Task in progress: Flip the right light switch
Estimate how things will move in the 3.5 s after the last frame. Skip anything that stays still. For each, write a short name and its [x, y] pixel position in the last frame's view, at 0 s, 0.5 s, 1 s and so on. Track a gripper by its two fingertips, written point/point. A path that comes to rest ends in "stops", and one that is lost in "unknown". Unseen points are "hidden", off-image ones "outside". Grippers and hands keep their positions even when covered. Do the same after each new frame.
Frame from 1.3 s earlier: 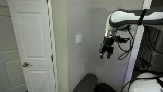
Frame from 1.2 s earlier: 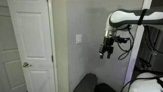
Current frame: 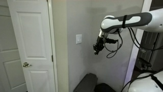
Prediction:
black robot gripper: [95, 54]/[97, 54] [90, 49]/[91, 50] [86, 44]/[87, 45] [84, 42]/[84, 42] [81, 39]/[82, 39] [81, 39]/[82, 39] [85, 41]/[86, 41] [89, 42]/[89, 42]

